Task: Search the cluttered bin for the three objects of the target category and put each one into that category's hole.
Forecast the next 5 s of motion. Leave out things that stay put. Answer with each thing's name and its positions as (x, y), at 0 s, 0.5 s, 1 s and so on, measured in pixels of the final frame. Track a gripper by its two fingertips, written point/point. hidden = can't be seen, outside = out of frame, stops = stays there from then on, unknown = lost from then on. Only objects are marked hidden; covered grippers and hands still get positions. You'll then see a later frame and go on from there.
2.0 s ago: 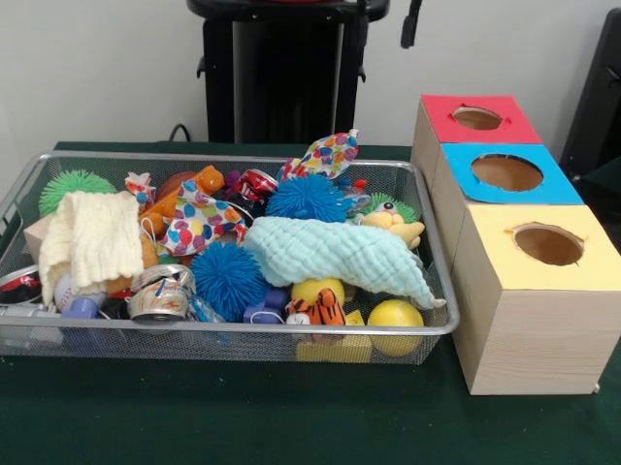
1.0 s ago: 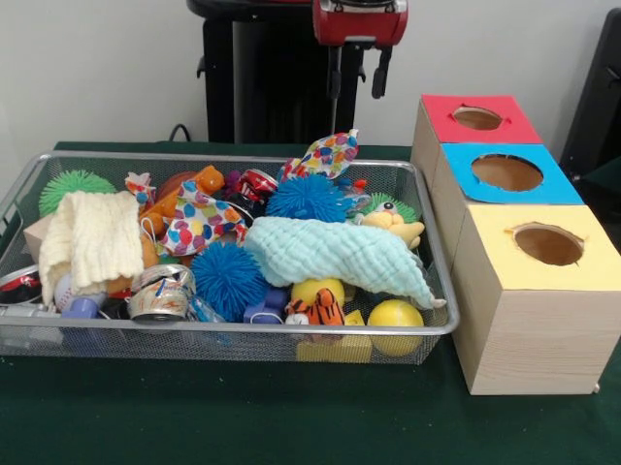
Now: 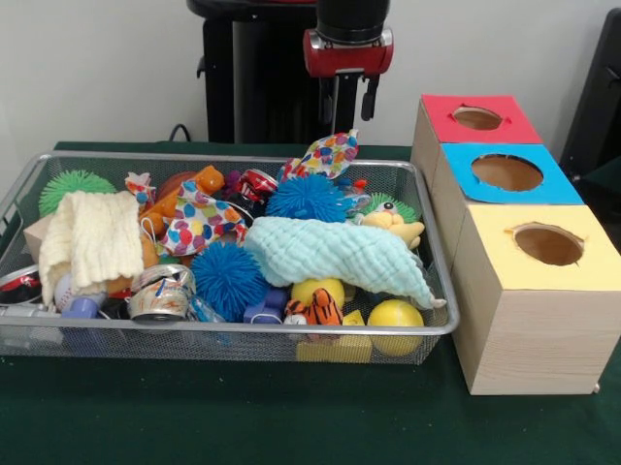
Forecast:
crushed black and red can: (248, 196) (248, 196) (248, 196) (248, 196) (248, 196) (248, 196) (247, 195) (234, 192) (240, 194) stops
gripper: (358, 119)/(328, 121) (359, 123)/(330, 127) (355, 134)/(326, 138) (352, 145)/(321, 149) (346, 157)/(314, 160) (337, 174)/(305, 177) (307, 181)/(274, 184) (294, 179)/(261, 181) (301, 147)/(269, 149) (328, 130)/(297, 133) (339, 147)/(309, 151)

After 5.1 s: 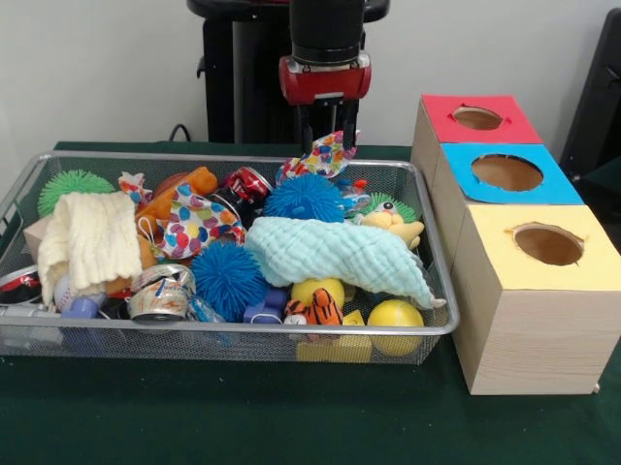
polka-dot crumpled wrapper: (318, 160) (314, 161) (312, 161) (305, 162) (298, 165) (292, 169) (281, 175) (273, 177) (273, 171) (276, 164) (279, 151)
crushed black and red can: (240, 194) (240, 194) (240, 194) (240, 194) (239, 194) (238, 194) (231, 193) (222, 184) (211, 178) (189, 180) (188, 179)
gripper: (340, 148)/(310, 152) (347, 160)/(317, 165) (344, 163)/(316, 169) (333, 168)/(304, 174) (319, 174)/(290, 179) (312, 185)/(283, 190) (299, 193)/(269, 197) (288, 200)/(256, 204) (276, 197)/(244, 200) (256, 180)/(224, 183) (273, 151)/(243, 155)

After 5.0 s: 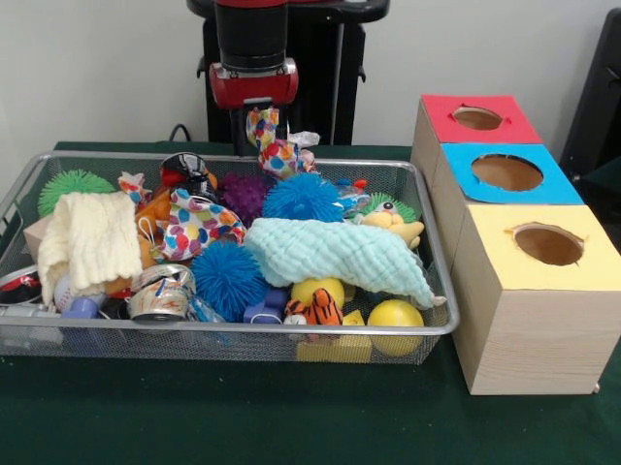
polka-dot crumpled wrapper: (279, 151) (306, 148) (324, 142) (322, 125) (343, 78) (391, 46) (441, 49) (476, 70) (496, 94) (507, 115) (545, 121)
gripper: (278, 147)/(249, 152) (315, 133)/(287, 139) (313, 130)/(313, 130) (307, 114)/(307, 114) (331, 48)/(331, 48) (387, 20)/(387, 20) (445, 34)/(445, 34) (475, 55)/(475, 55) (492, 90)/(492, 90) (512, 114)/(512, 114) (554, 110)/(554, 110)

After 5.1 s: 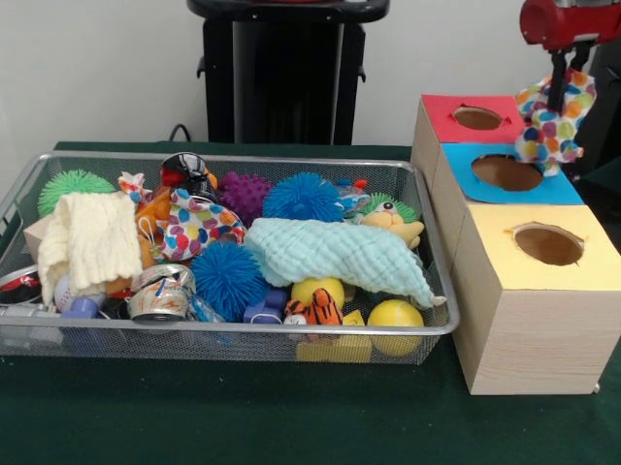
polka-dot crumpled wrapper: (554, 121) (586, 115) (594, 137) (573, 166) (546, 187) (542, 206) (552, 219) (564, 226) (566, 231) (556, 245) hidden
gripper: (557, 109)/(557, 109) (592, 91)/(592, 91) (608, 115)/(608, 115) (571, 152)/(571, 152) (542, 182)/(542, 182) (540, 209)/(540, 209) (548, 233)/(548, 233) (573, 247)/(573, 247) (572, 255)/(572, 255) (551, 273)/(551, 273) (527, 314)/(527, 314)

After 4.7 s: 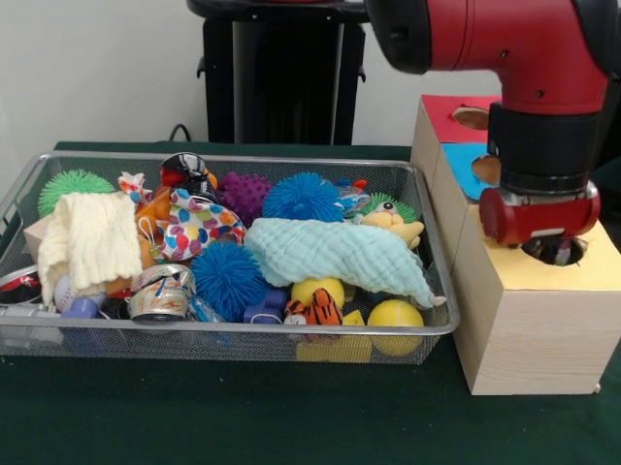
gripper: (530, 298)/(530, 298) (528, 313)/(528, 313) (524, 307)/(524, 307) (537, 304)/(522, 306) (547, 302)/(520, 305) (545, 300)/(518, 303) (547, 283)/(520, 287) (548, 283)/(521, 286) (548, 283)/(521, 286) (548, 283)/(521, 286) (533, 277)/(532, 278)

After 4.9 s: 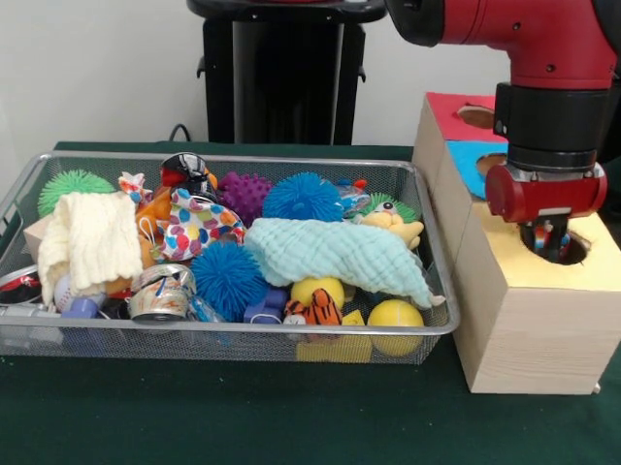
polka-dot crumpled wrapper: (548, 250) (541, 245) (541, 243) (542, 242) (554, 257) (561, 265) stops
gripper: (541, 281)/(526, 283) (536, 255)/(536, 255) (541, 243)/(541, 243) (547, 240)/(536, 241) (562, 230)/(525, 234) (556, 179)/(518, 182) (477, 120)/(431, 119) (332, 121)/(282, 117) (226, 132)/(176, 126) (191, 160)/(142, 156) (206, 198)/(159, 197)

